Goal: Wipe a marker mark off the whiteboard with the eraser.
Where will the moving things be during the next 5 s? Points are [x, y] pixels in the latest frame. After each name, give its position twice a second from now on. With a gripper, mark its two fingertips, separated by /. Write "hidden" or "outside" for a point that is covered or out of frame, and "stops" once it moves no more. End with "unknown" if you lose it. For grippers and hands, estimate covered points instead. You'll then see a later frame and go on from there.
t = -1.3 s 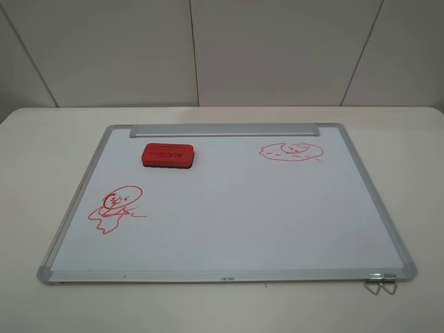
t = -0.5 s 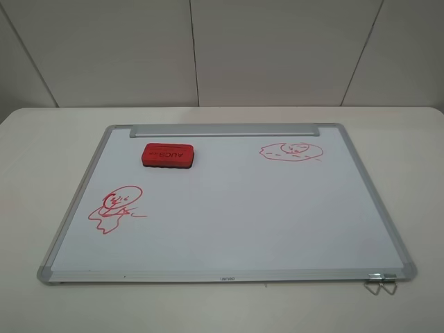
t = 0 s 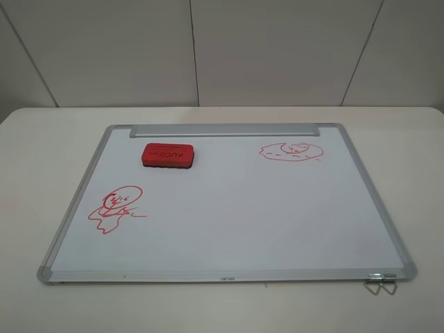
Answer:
black robot gripper: outside outside outside [112, 105]/[89, 91] [153, 130]/[136, 118] [165, 158]/[155, 140] [175, 157]/[163, 140] [174, 160]/[162, 143] [172, 167]/[163, 147] stops

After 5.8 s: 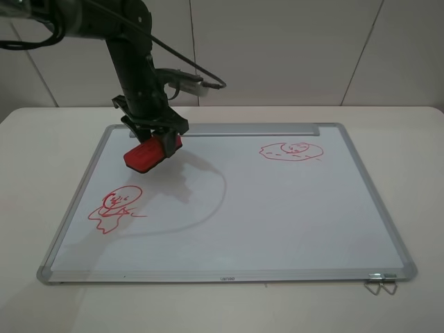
red whiteboard eraser: [153, 152] [135, 173] [108, 201] [95, 211] [106, 210] [124, 209] [141, 208] [127, 200] [103, 190] [133, 198] [172, 224]
black robot gripper: [171, 153]/[149, 144] [155, 174]/[130, 163] [129, 198]/[101, 190] [116, 207]/[86, 201] [127, 206]/[97, 200] [144, 206]/[115, 199] [162, 205]/[132, 198] [147, 198]/[119, 191] [123, 187]/[96, 182] [153, 198]/[128, 188] [193, 228]/[169, 212]

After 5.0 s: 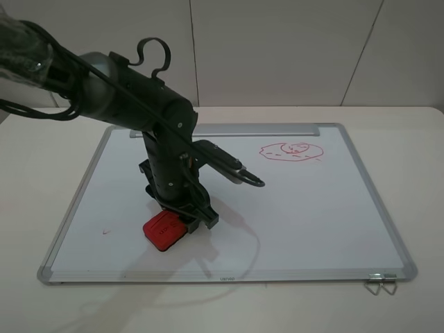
red whiteboard eraser: [172, 224] [158, 229] [120, 224] [93, 218] [98, 220] [133, 226] [149, 232] [122, 226] [89, 215] [65, 212] [67, 238]
black robot gripper: [193, 228]/[169, 212] [179, 233]/[154, 216] [143, 225]/[116, 211] [116, 217]/[89, 205] [120, 219]/[92, 207] [155, 227]/[127, 213] [171, 233]/[143, 218] [144, 225]/[116, 212] [111, 212]/[82, 202] [91, 205]/[54, 200] [91, 230]/[54, 225]

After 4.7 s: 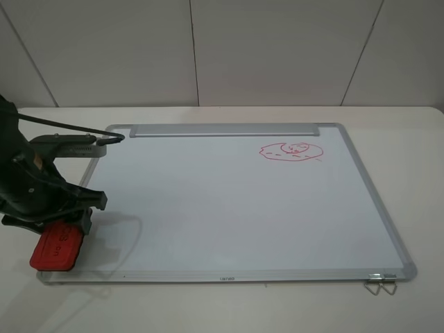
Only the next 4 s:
red whiteboard eraser: [61, 239] [72, 237] [78, 239] stops
black robot gripper: [87, 230]/[50, 225] [95, 229]/[58, 224] [91, 204]/[47, 205] outside outside outside outside outside outside

